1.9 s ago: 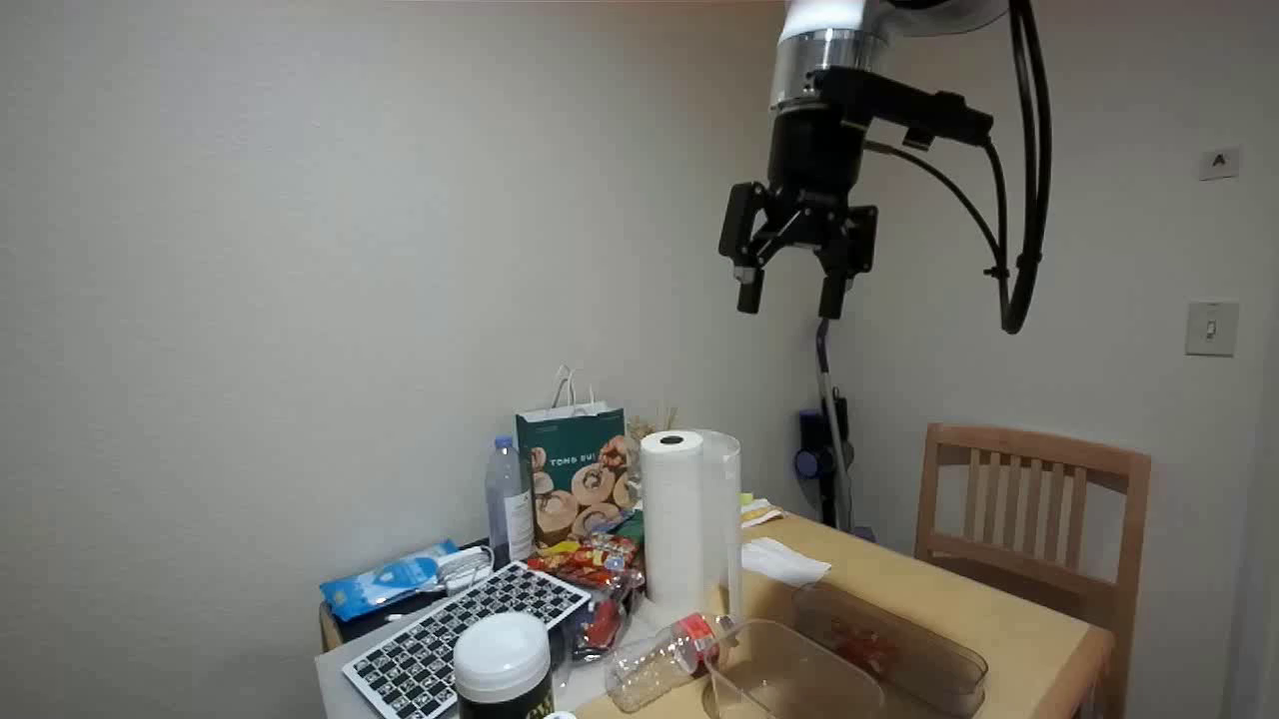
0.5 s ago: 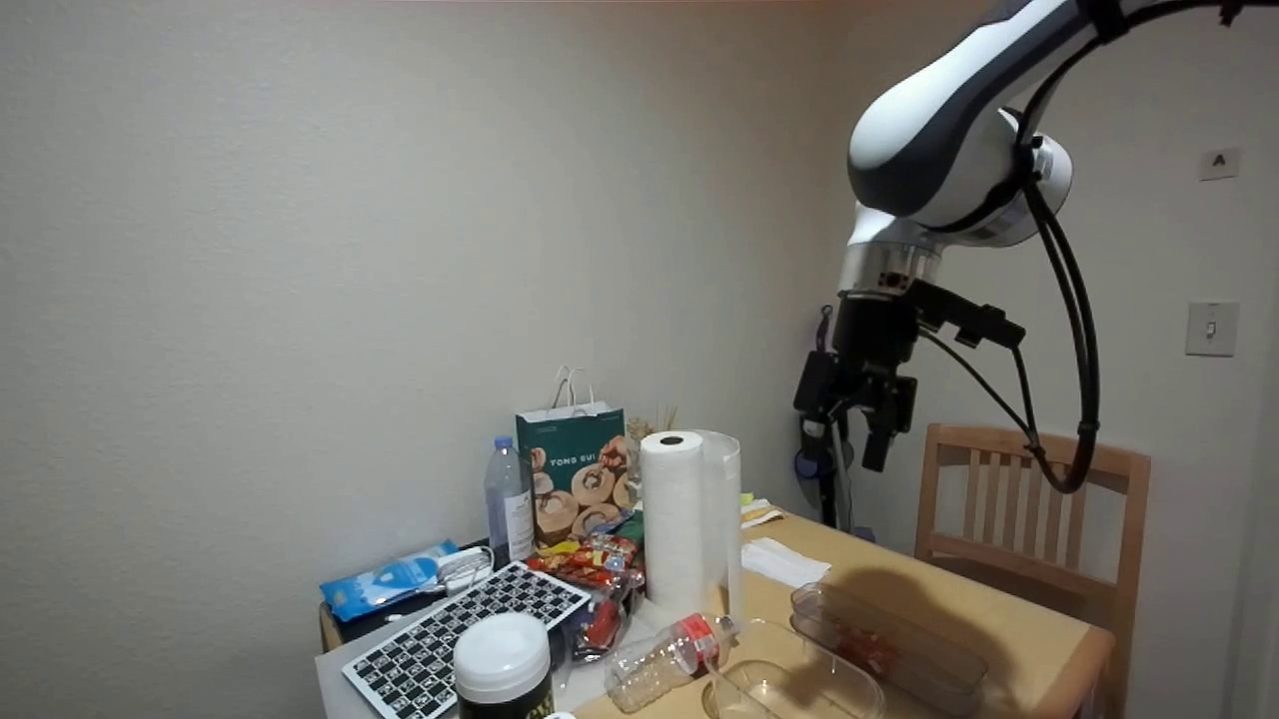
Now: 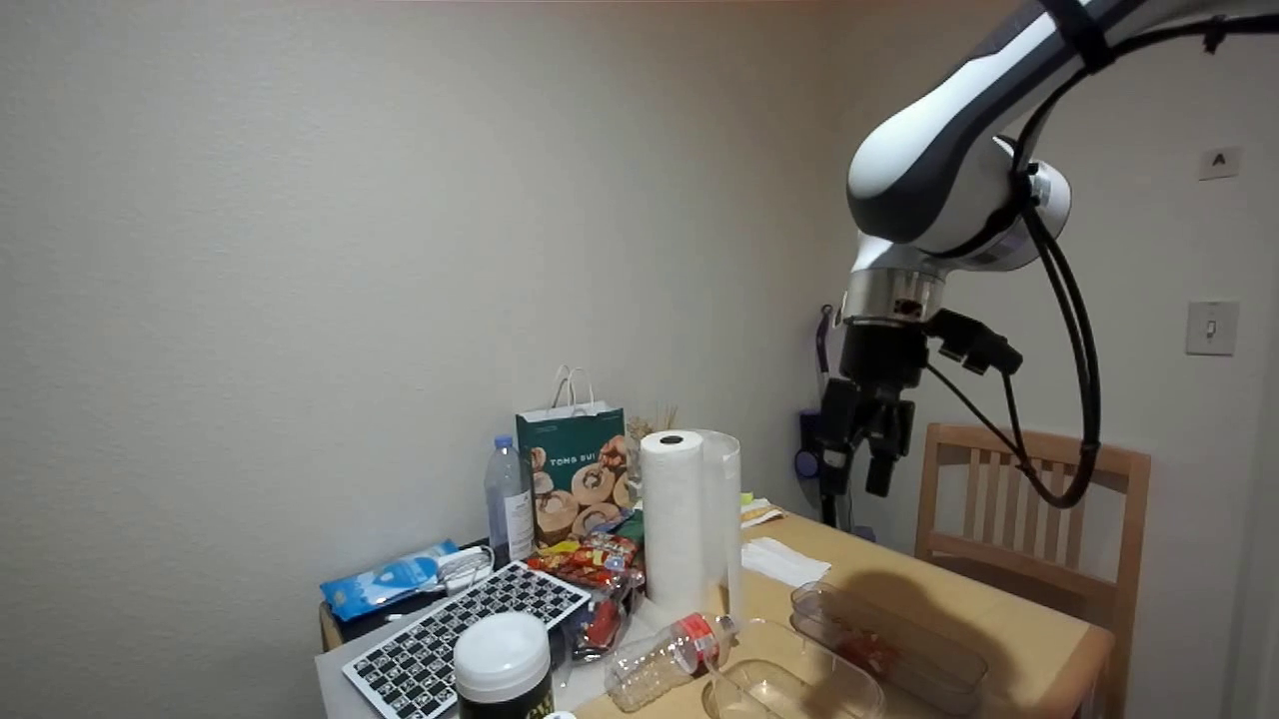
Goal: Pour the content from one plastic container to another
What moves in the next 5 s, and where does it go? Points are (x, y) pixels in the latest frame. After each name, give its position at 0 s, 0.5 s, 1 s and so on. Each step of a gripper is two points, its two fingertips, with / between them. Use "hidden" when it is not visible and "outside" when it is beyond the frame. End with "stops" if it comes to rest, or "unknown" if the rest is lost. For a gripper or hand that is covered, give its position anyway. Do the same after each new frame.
long clear plastic container: (887, 649) (887, 649) (887, 649) (887, 649) (887, 649) (887, 649) (887, 649) (888, 650) (881, 636) (844, 579) (812, 537)
red candy packets: (865, 649) (865, 649) (865, 649) (865, 649) (865, 649) (865, 649) (865, 649) (866, 650) (857, 638) (820, 576) (789, 532)
gripper: (877, 497)/(837, 496) (927, 578)/(902, 585) (930, 584)/(908, 596) (953, 598)/(936, 627) (943, 601)/(925, 629) (948, 616)/(935, 646) (938, 624)/(926, 653) (933, 640)/(927, 655) (925, 639)/(924, 641) (879, 578)/(877, 579) (852, 518)/(850, 521)

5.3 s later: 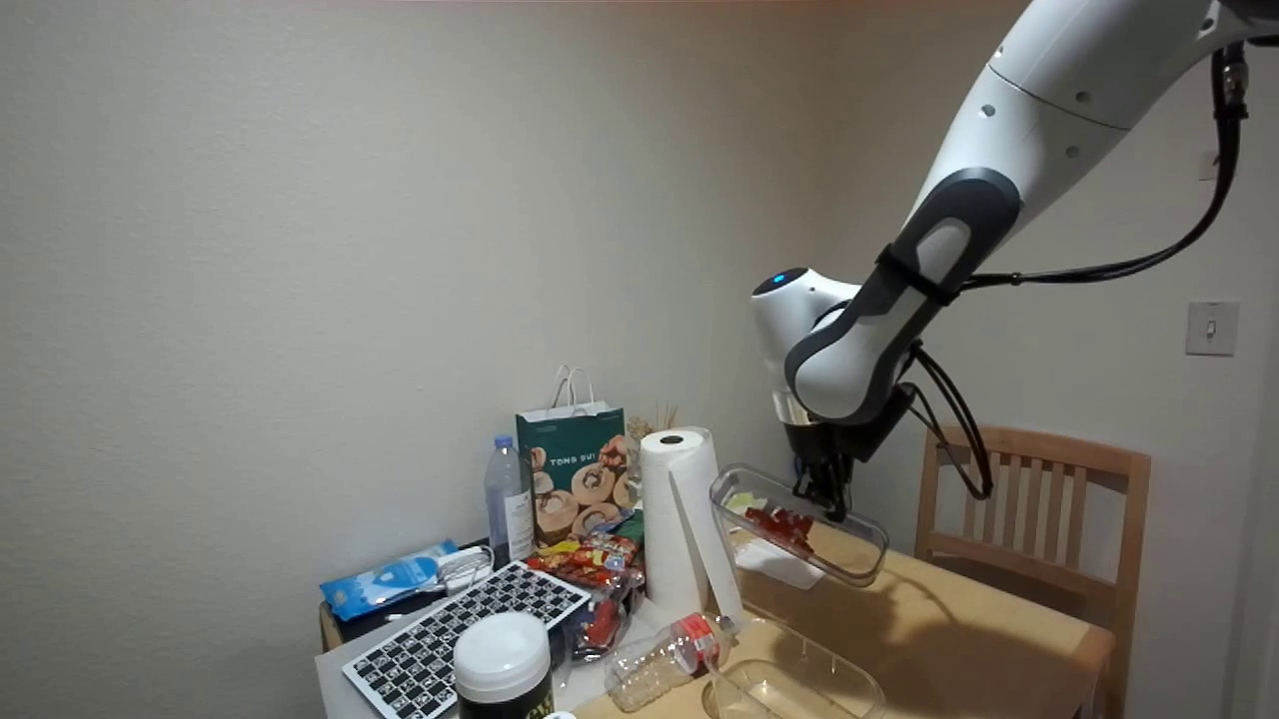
long clear plastic container: (799, 525) (784, 525) (763, 537) (737, 549) (733, 547) (718, 532) (708, 519) (707, 493) (714, 471) (716, 468) (711, 449)
red candy packets: (777, 523) (762, 523) (741, 539) (713, 555) (712, 551) (698, 536) (691, 523) (691, 500) (714, 492) (736, 507) (733, 499)
gripper: (839, 516)/(837, 519) (825, 516)/(823, 518) (805, 528)/(804, 530) (781, 540)/(779, 542) (776, 540)/(775, 543) (748, 523)/(746, 525) (749, 520)/(747, 522) (743, 500)/(741, 503) (764, 464)/(762, 467) (763, 469)/(761, 472) (754, 465)/(751, 468)

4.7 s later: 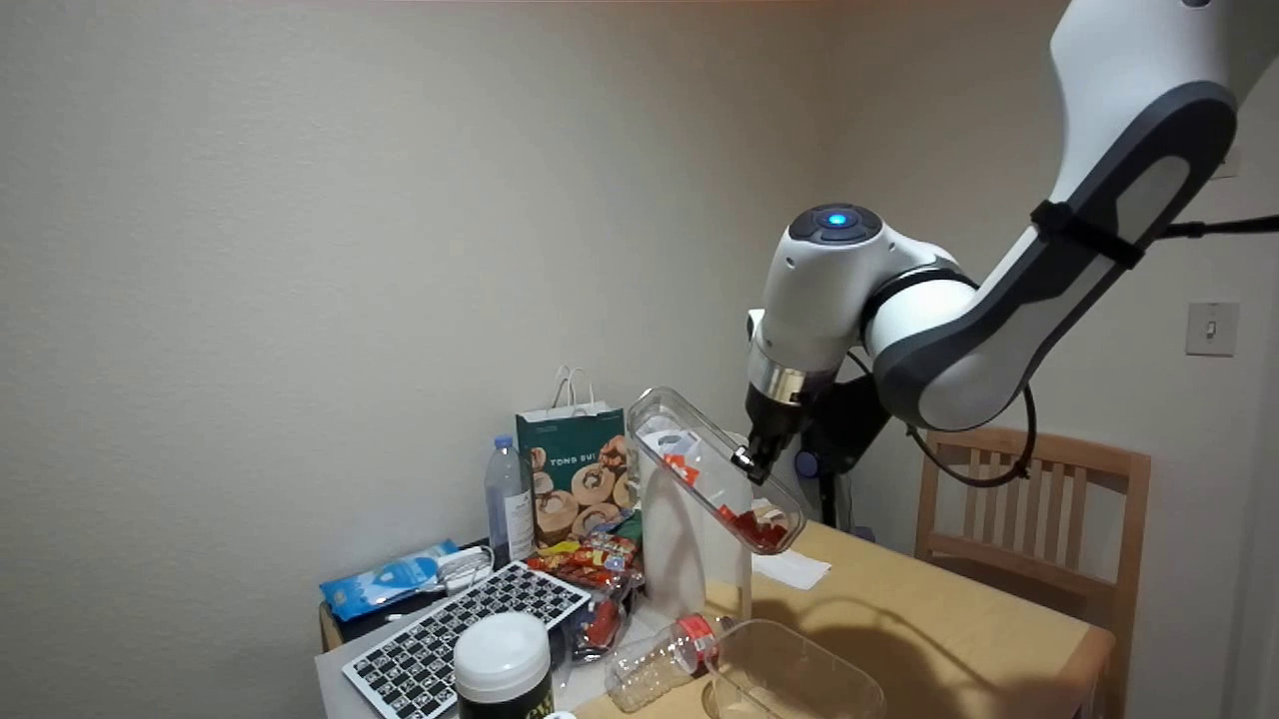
long clear plastic container: (713, 471) (710, 438) (694, 441) (678, 447) (664, 458) (672, 499) (644, 525) (570, 539) (573, 555) (621, 571) (674, 581)
red candy packets: (739, 517) (730, 489) (718, 494) (705, 502) (694, 515) (708, 554) (688, 579) (621, 596) (629, 610) (678, 623) (731, 624)
gripper: (759, 476)/(756, 479) (755, 447)/(751, 450) (747, 449)/(744, 451) (713, 454)/(711, 458) (711, 462)/(709, 466) (716, 498)/(714, 502) (714, 516)/(713, 521) (601, 533)/(600, 539) (612, 549)/(611, 555) (703, 556)/(703, 561) (712, 559)/(712, 564)

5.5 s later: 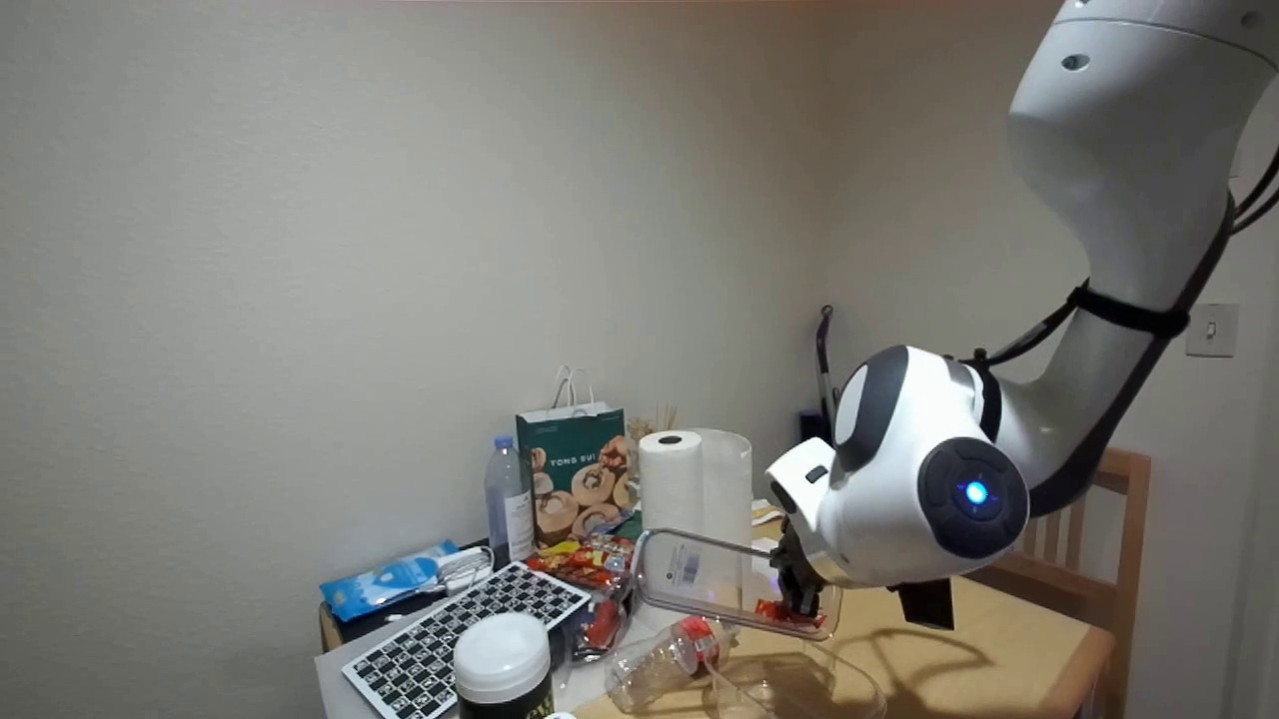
long clear plastic container: (735, 585) (741, 589) (741, 590) (742, 588) (743, 583) (723, 582) (698, 585) (683, 592) (730, 605) (802, 604) (862, 603)
red candy packets: (789, 613) (799, 620) (801, 624) (803, 626) (806, 625) (795, 637) (779, 663) (760, 697) (741, 709) stops
gripper: (775, 556)/(775, 560) (783, 569)/(782, 574) (796, 551)/(795, 556) (794, 549)/(793, 553) (783, 533)/(783, 538) (752, 545)/(751, 550) (748, 547)/(748, 552) (719, 540)/(718, 545) (756, 574)/(756, 579) (839, 540)/(839, 545) (905, 575)/(904, 580)

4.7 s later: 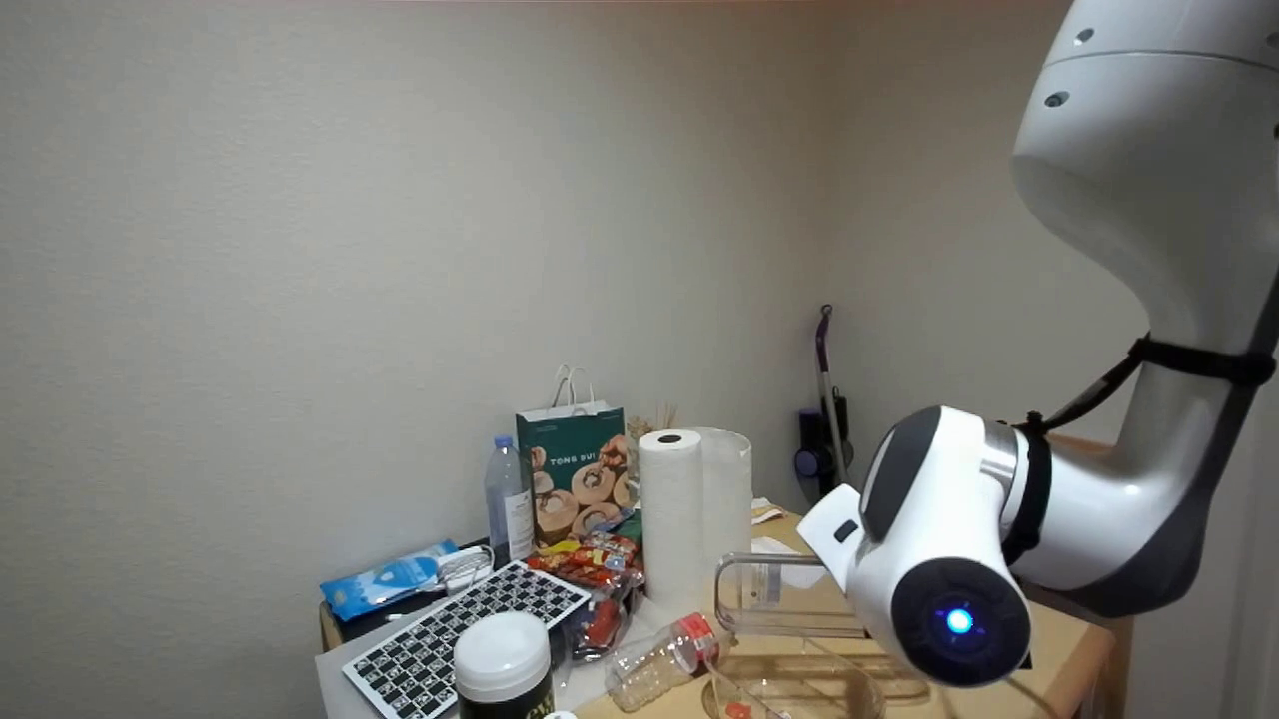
long clear plastic container: (825, 601) (868, 608) (858, 626) (840, 626) (831, 620) (862, 622) (908, 628) (942, 633) (966, 637) (930, 634) (895, 631)
wide clear plastic container: (793, 685) (793, 685) (793, 685) (790, 685) (772, 685) stops
gripper: (858, 560)/(859, 565) (910, 575)/(909, 580) (908, 602)/(907, 607) (861, 603)/(860, 608) (839, 593)/(839, 597) (911, 595)/(911, 600) (919, 608)/(918, 612) (1002, 608)/(1001, 612) (1015, 626)/(1013, 630) (985, 634)/(983, 638) (930, 622)/(928, 625)

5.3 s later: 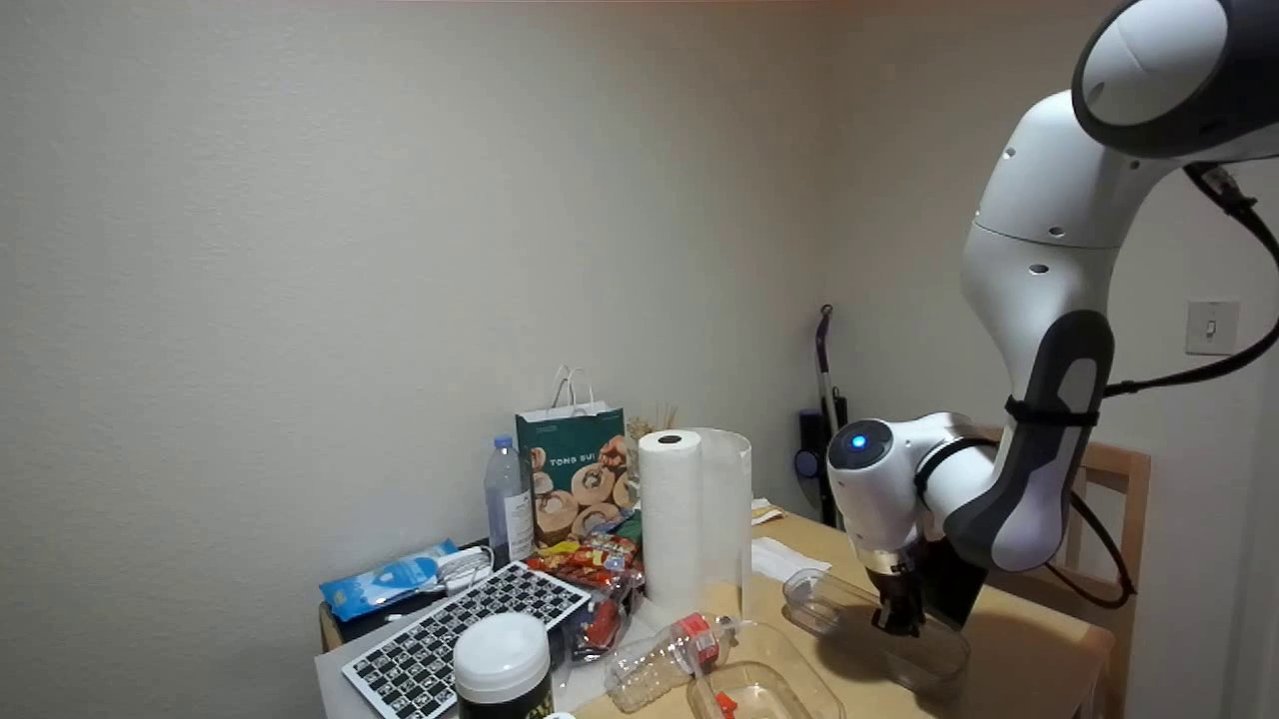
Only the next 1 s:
gripper: (917, 619)/(912, 629) (913, 613)/(896, 650) (900, 530)/(874, 581)

